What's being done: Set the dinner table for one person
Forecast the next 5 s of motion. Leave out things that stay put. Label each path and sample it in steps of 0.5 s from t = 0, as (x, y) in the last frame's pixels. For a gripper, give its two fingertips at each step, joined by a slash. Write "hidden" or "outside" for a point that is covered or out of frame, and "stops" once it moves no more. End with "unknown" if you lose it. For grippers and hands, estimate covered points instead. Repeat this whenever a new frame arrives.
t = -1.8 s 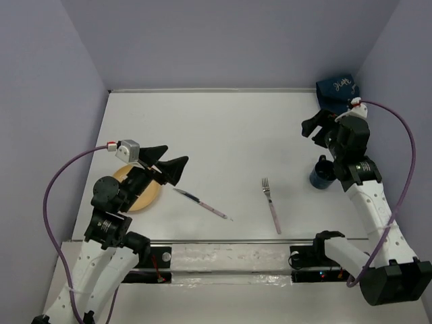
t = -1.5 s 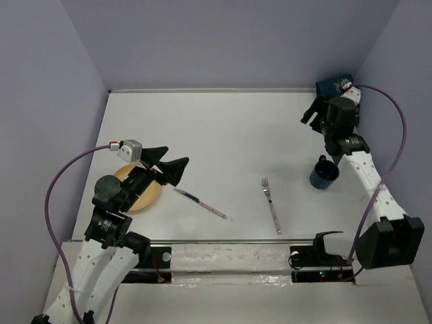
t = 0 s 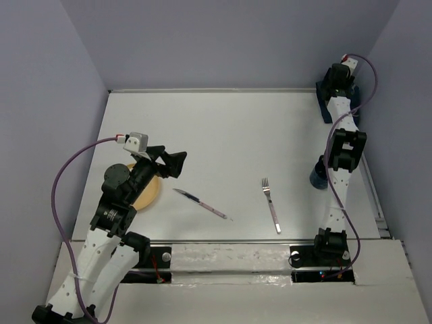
dark blue whale placemat: (338, 100) (318, 93) (298, 86) (273, 109) (245, 160) (237, 153) (228, 142) (221, 133) stops
robot's left gripper: (165, 146)/(186, 152) (165, 146)/(185, 151) (163, 145)/(183, 151) (158, 145)/(178, 145) (180, 160)/(200, 158) (184, 177)/(204, 176) (202, 161)/(202, 161) (176, 96)/(195, 90) (169, 159)/(188, 152) (169, 165)/(186, 159) (175, 164)/(178, 164)
robot's right gripper: (329, 86)/(340, 91) (335, 95)/(335, 95) (332, 53)/(332, 53) (302, 46)/(302, 46) (293, 131)/(293, 131) (288, 114)/(288, 114) (277, 115)/(277, 115) (259, 131)/(259, 131) (257, 139)/(270, 144) (275, 147)/(286, 152) (278, 153)/(278, 153)

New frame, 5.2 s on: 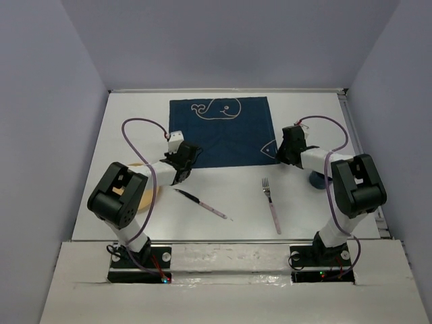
dark blue whale placemat: (223, 132) (228, 140) stops
yellow plate: (134, 187) (134, 187) (134, 187) (134, 187) (134, 187) (134, 187) (158, 162) (198, 125) (223, 134) (224, 140) (225, 138)
robot's left gripper: (178, 164)/(178, 164) (181, 175)/(181, 175) (181, 177)/(181, 177) (162, 135)/(174, 133) (138, 142)/(159, 141) (138, 143)/(159, 142) (137, 143)/(158, 142) (134, 143)/(156, 142) (137, 143)/(159, 142) (139, 143)/(161, 142) (141, 143)/(163, 143)
robot's right gripper: (279, 157)/(279, 157) (285, 167)/(285, 167) (284, 167)/(290, 169) (223, 151)/(223, 151) (172, 172)/(177, 169) (157, 172)/(165, 170) (155, 174)/(155, 174) (209, 123)/(209, 123) (244, 134)/(244, 134) (247, 136)/(247, 136) (260, 129)/(273, 132)

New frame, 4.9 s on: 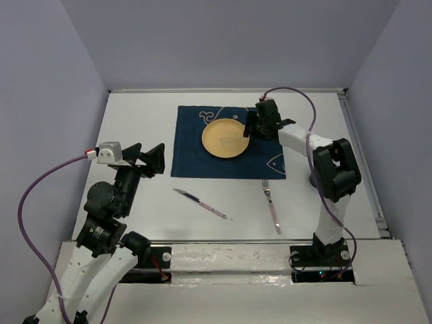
dark blue mug: (324, 173) (324, 173) (323, 176) (291, 137) (267, 111) stops
pink-handled knife: (200, 203) (200, 203) (200, 203) (200, 203) (200, 203) (200, 203) (200, 203) (200, 203) (200, 203) (203, 177) (238, 144)
robot's right gripper: (245, 133)/(258, 135) (314, 147)/(326, 155) (317, 167)/(318, 168) (287, 125)/(287, 125) (260, 112)/(261, 111) (258, 109)/(258, 108) (254, 107)/(269, 103) (221, 142)/(234, 137) (208, 208)/(217, 200) (205, 209)/(205, 209) (244, 139)/(244, 139)

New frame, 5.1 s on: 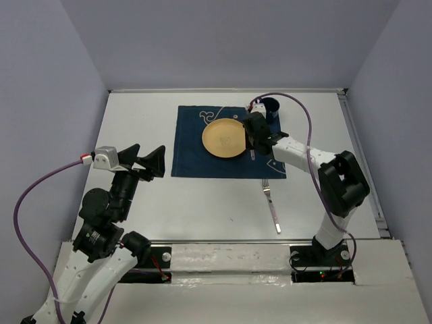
pink-handled fork: (271, 205) (271, 205) (271, 205) (271, 205) (271, 205) (261, 190) (235, 167) (212, 154) (192, 142) stops
robot's right gripper: (251, 140)/(251, 140) (257, 144)/(257, 144) (253, 143)/(260, 143) (259, 157)/(269, 157) (263, 209)/(275, 211) (263, 199)/(263, 199) (199, 140)/(199, 140) (190, 146)/(190, 146) (191, 146)/(192, 146) (187, 144)/(196, 145) (192, 137)/(203, 137)

